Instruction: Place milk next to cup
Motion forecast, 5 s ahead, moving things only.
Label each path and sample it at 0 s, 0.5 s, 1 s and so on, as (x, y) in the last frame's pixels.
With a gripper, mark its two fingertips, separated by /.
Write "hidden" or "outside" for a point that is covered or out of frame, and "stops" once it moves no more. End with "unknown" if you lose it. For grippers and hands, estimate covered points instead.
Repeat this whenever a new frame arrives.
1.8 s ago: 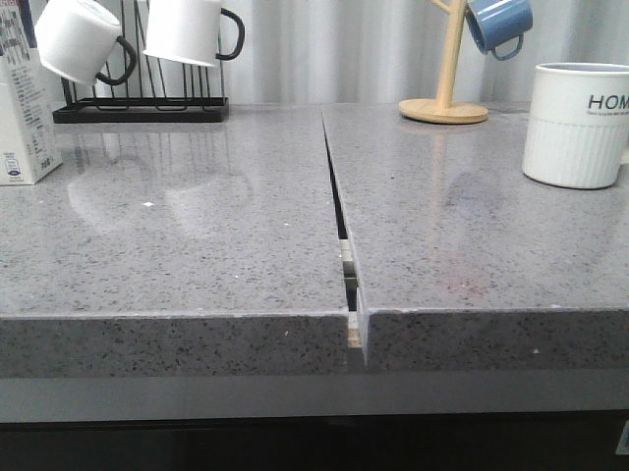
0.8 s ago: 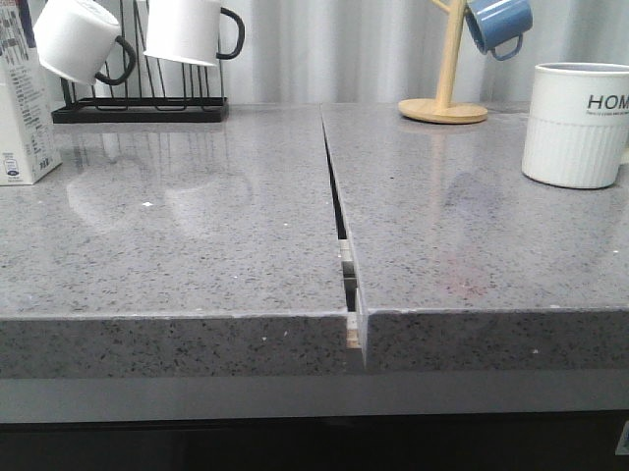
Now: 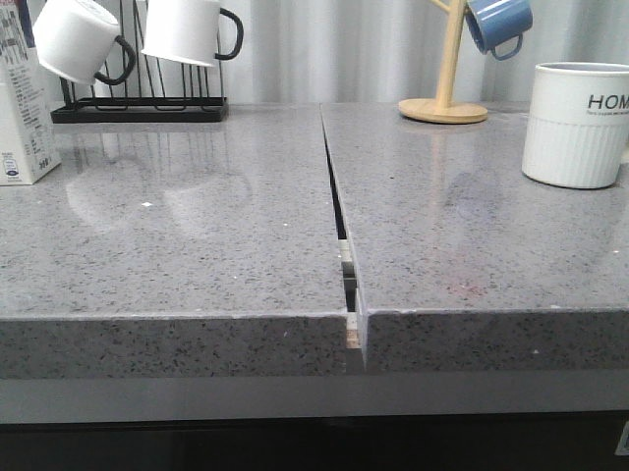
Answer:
white ribbed HOME mug: (583, 126) (583, 126) (583, 126) (582, 125) (574, 112) (561, 92) (549, 72) (470, 78) (390, 85) (348, 104) (339, 121)
robot's right gripper: outside outside outside outside outside outside (612, 66)/(618, 65) (512, 72)/(518, 71) (435, 97)/(440, 96) (386, 115)/(391, 115) (387, 129)/(392, 129)

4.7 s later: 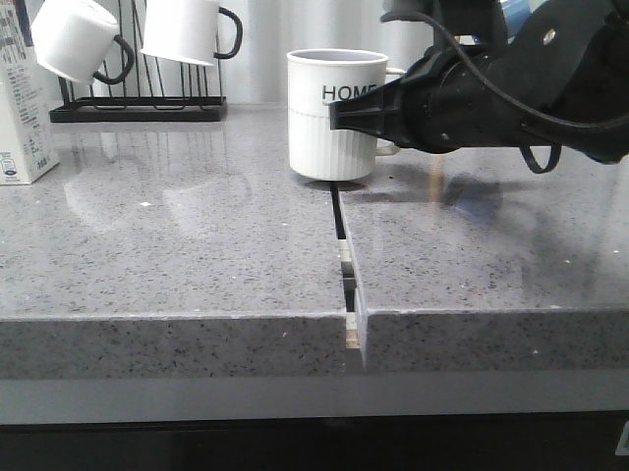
robot's right gripper: (388, 116)/(393, 116) (384, 130)/(395, 129) (373, 116)/(407, 113) (407, 108)/(444, 105) (458, 48)/(499, 46) (564, 44)/(611, 40) outside outside outside stops

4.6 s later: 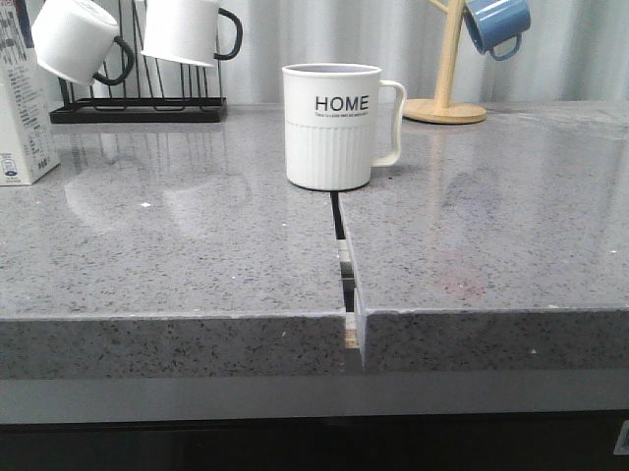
blue and white milk carton: (3, 86) (3, 86) (3, 86) (3, 86) (3, 86) (3, 86) (3, 86) (4, 86) (16, 81) (69, 54) (121, 28)
robot's left gripper: outside outside outside outside outside outside/(13, 99) outside/(64, 100) (20, 119)/(94, 109) (33, 120)/(82, 113) (70, 112)/(114, 104) (160, 42)/(204, 34)

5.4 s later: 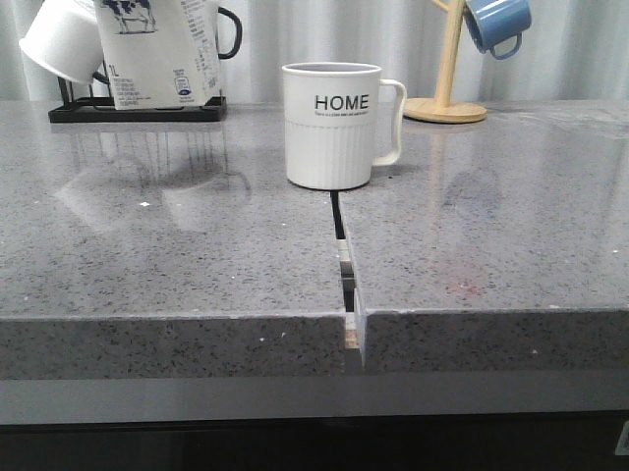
blue and white milk carton: (156, 12) (196, 65) (213, 78) (217, 80) (220, 83) stops
robot's left gripper: (197, 18)/(243, 2) (245, 80)/(290, 68) (264, 97)/(307, 86) (274, 104)/(318, 93) (256, 70)/(322, 55) (249, 70)/(324, 54) (196, 28)/(282, 9) (15, 2)/outside outside outside outside

